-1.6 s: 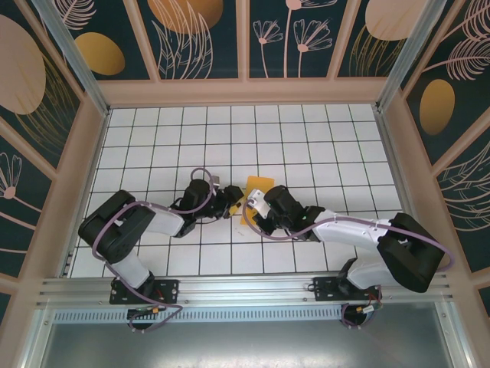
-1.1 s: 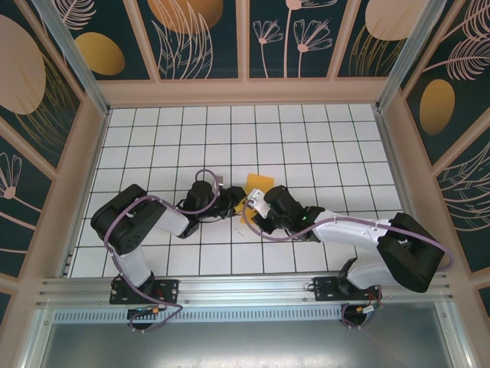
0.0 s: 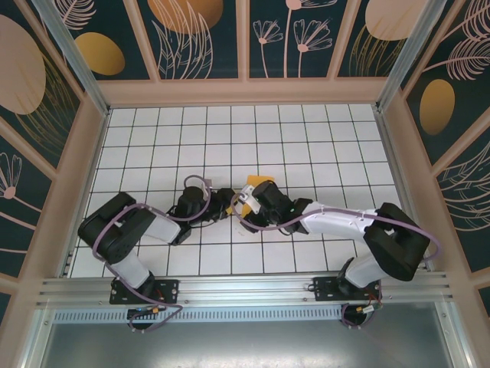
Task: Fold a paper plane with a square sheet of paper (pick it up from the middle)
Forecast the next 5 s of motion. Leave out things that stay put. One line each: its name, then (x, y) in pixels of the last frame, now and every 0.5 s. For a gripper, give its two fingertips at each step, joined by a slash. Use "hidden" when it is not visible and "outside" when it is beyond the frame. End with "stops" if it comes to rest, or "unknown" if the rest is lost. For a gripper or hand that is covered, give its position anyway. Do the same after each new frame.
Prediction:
orange folded paper: (258, 199) (258, 199) (258, 198) (258, 198) (258, 196) (259, 190) (259, 187) (257, 191) stops
robot's left gripper: (237, 202)/(239, 195) (222, 197)/(227, 190) (223, 199)/(227, 191) (224, 200)/(229, 192) (224, 200)/(229, 192) (225, 200)/(229, 192) (226, 200)/(230, 192) (230, 194)/(235, 185) (238, 200)/(244, 191) (245, 197)/(247, 194) (246, 195)/(247, 194)
robot's right gripper: (245, 220)/(256, 206) (253, 231)/(259, 214) (254, 221)/(258, 211) (251, 223)/(257, 208) (254, 222)/(259, 208) (256, 213)/(258, 210) (256, 203)/(256, 202) (252, 209)/(252, 208) (250, 208)/(251, 208) (251, 208)/(251, 208) (247, 215)/(255, 204)

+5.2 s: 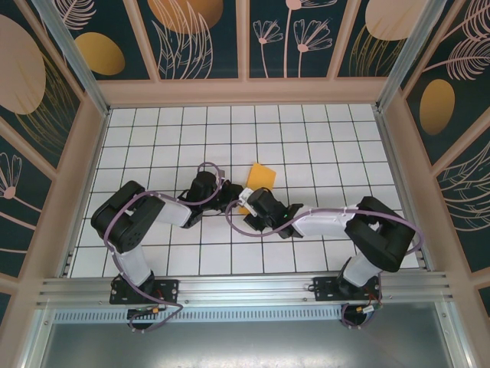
orange folded paper: (256, 190) (256, 191) (256, 191) (249, 204) (246, 214) (246, 216) (243, 212) (243, 207) (243, 205) stops
robot's left gripper: (247, 194)/(248, 193) (247, 194)/(248, 192) (247, 194)/(249, 191) (231, 183)/(236, 177) (229, 190)/(234, 185) (237, 203)/(243, 198) (237, 205)/(242, 200) (237, 204)/(242, 199) (240, 206)/(245, 202) stops
robot's right gripper: (249, 216)/(258, 205) (249, 209)/(259, 199) (252, 203)/(254, 201) (248, 214)/(248, 213) (248, 224)/(248, 223) (252, 227)/(252, 227) (247, 219)/(248, 219) (246, 214)/(247, 215) (247, 213)/(248, 214) (246, 208)/(251, 208) (251, 203)/(252, 203)

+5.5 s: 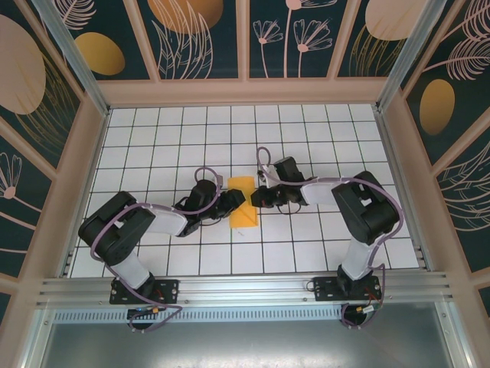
robot's left gripper: (240, 203)/(245, 198) (236, 200)/(242, 195) (236, 204)/(243, 199) (237, 203)/(243, 198) (237, 203)/(243, 198) (237, 204)/(243, 199) (237, 204)/(242, 200) (244, 191)/(247, 189) (243, 198)/(246, 196) (240, 201)/(243, 199) (240, 201)/(243, 200)
robot's right gripper: (250, 203)/(250, 203) (246, 202)/(247, 202) (247, 198)/(247, 198) (248, 199)/(248, 199) (250, 199)/(251, 199) (250, 198)/(250, 198) (249, 197)/(250, 197) (249, 197)/(250, 197) (249, 197)/(249, 197) (248, 197)/(248, 197) (249, 193)/(252, 192)

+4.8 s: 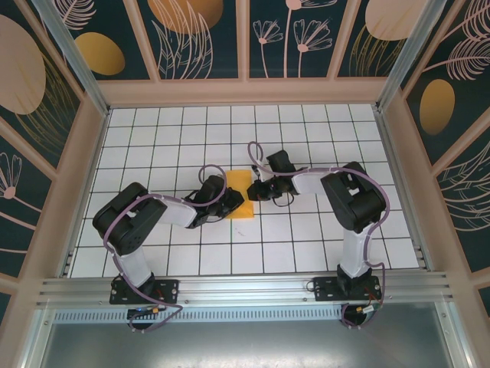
robot's right gripper: (247, 197)/(248, 197) (253, 194)/(254, 194) (247, 210)/(247, 210) (248, 212)/(248, 212) (250, 211)/(250, 211) (250, 212)/(250, 212) (251, 213)/(251, 213) (254, 216)/(254, 215) (259, 219)/(259, 219) (249, 214)/(250, 214) (254, 215)/(254, 215)

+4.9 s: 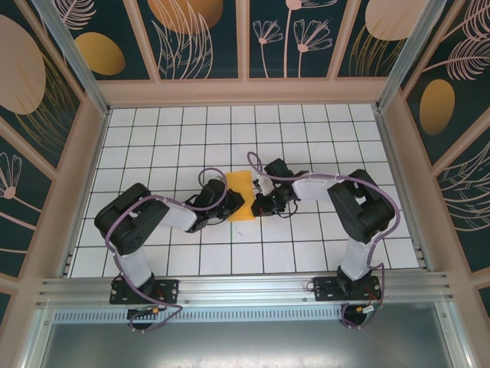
robot's left gripper: (241, 201)/(242, 200) (245, 198)/(246, 197) (247, 207)/(248, 206) (244, 205)/(245, 205) (243, 205)/(244, 204) (238, 200)/(239, 200) (235, 198)/(236, 198) (235, 196)/(236, 195) (231, 191)/(232, 190) (230, 188)/(232, 187) (220, 178)/(221, 177)

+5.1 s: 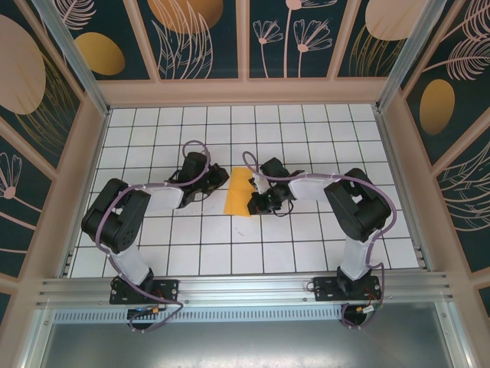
robot's left gripper: (227, 176)/(227, 176) (236, 187)/(237, 186) (237, 186)/(238, 185) (237, 186)/(238, 185) (236, 186)/(238, 184) (237, 184)/(238, 183) (237, 191)/(238, 190) (238, 191)/(238, 190) (234, 189)/(237, 186) (233, 183)/(237, 180) (242, 185)/(244, 184)
robot's right gripper: (251, 214)/(251, 214) (251, 213)/(251, 213) (251, 211)/(252, 211) (240, 202)/(240, 202) (241, 205)/(241, 205) (241, 205)/(241, 205) (241, 205)/(242, 205) (247, 212)/(247, 212) (240, 193)/(241, 193) (246, 200)/(247, 200) (246, 201)/(247, 202)

